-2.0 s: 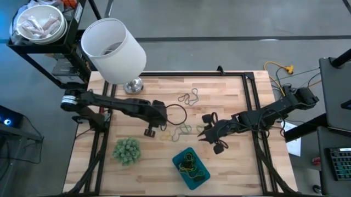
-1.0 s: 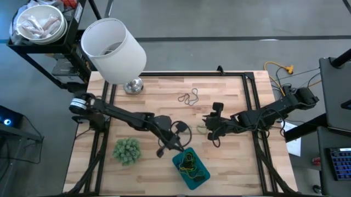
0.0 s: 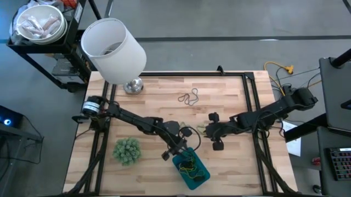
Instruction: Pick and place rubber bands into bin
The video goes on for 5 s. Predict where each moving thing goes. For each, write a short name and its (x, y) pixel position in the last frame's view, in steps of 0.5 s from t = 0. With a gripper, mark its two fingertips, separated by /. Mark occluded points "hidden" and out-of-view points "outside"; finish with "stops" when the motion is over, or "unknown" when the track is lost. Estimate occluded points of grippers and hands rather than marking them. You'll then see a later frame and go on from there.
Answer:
light green rubber band: (202, 130) (202, 130) (202, 130) (202, 130) (199, 131) (195, 146) (192, 159) (191, 166) (191, 172) stops
robot's left gripper: (190, 154)/(187, 158) (189, 153)/(184, 158) (181, 140)/(177, 146) (172, 119)/(171, 126) (168, 120)/(167, 127) (169, 124)/(168, 130) (172, 123)/(171, 129) (173, 120)/(173, 127) (174, 120)/(174, 127) (180, 125)/(180, 132) (182, 126)/(181, 130)
robot's right gripper: (204, 136)/(204, 133) (202, 135)/(202, 130) (201, 134)/(201, 131) (202, 132)/(202, 132) (199, 130)/(199, 130) (198, 150)/(198, 150) (194, 162)/(194, 162) (193, 165)/(193, 165) (195, 167)/(192, 163) (197, 154)/(195, 149) (201, 154)/(199, 149)

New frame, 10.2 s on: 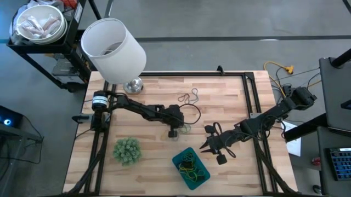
gray-green rubber band: (179, 133) (181, 135) (183, 137) (185, 141) (187, 153) (190, 159) stops
robot's left gripper: (183, 124)/(183, 124) (185, 122)/(185, 122) (185, 118)/(185, 118) (185, 137)/(185, 137) (190, 152)/(190, 152) (191, 157)/(191, 157) (190, 153)/(187, 157) (178, 126)/(176, 132) (170, 108)/(170, 113) (168, 102)/(168, 107) (168, 102)/(168, 107)
robot's right gripper: (201, 152)/(200, 149) (201, 151)/(200, 148) (203, 147)/(203, 145) (207, 136)/(207, 134) (207, 136)/(207, 134) (207, 136)/(207, 134) (207, 136)/(207, 134) (196, 121)/(196, 119) (194, 111)/(194, 108) (191, 109)/(191, 105) (190, 107)/(190, 104)

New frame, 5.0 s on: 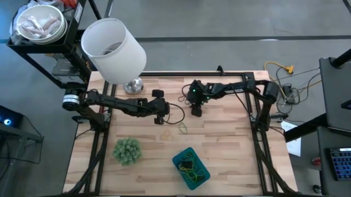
dark gray rubber band: hidden hidden hidden hidden hidden (194, 103) (195, 121) (195, 138) (194, 152) (194, 158) (194, 161)
robot's right gripper: (190, 107)/(190, 104) (190, 106)/(190, 104) (190, 106)/(191, 104) (191, 105)/(191, 105) (191, 99)/(191, 99) (191, 102)/(191, 102) (195, 123)/(195, 123) (195, 142)/(195, 142) (196, 155)/(196, 155) (196, 158)/(196, 158) (196, 161)/(196, 161)

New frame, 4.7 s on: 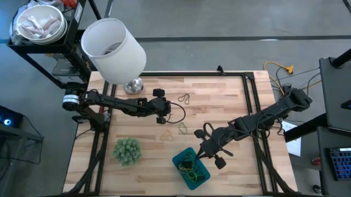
dark gray rubber band: (194, 159) (193, 163) (193, 165) stops
robot's left gripper: (170, 101)/(170, 106) (170, 101)/(170, 106) (171, 101)/(171, 106) (171, 101)/(171, 106) (171, 103)/(171, 108) (179, 115)/(178, 120) (184, 103)/(185, 107) (185, 93)/(185, 98) (177, 97)/(176, 102) (178, 101)/(177, 105) (184, 101)/(184, 105)
robot's right gripper: (195, 159)/(195, 159) (198, 162)/(198, 162) (194, 165)/(194, 165) (192, 163)/(191, 162) (191, 165)/(188, 160) (198, 142)/(197, 137) (203, 131)/(203, 126) stops

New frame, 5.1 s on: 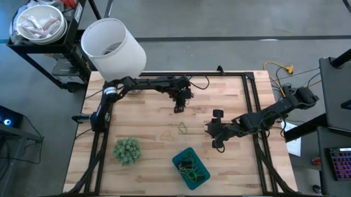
robot's left gripper: (185, 102)/(185, 106) (199, 97)/(200, 101) (181, 95)/(182, 100) (162, 99)/(163, 104) (151, 98)/(152, 104) (150, 101)/(151, 106) stops
robot's right gripper: (205, 130)/(205, 125) (206, 130)/(206, 125) (204, 123)/(204, 118) (193, 102)/(194, 98) (185, 98)/(186, 95) (188, 95)/(189, 92) (188, 97)/(189, 94) (188, 98)/(189, 94) (189, 100)/(189, 96) (191, 102)/(191, 99) (191, 105)/(191, 101)

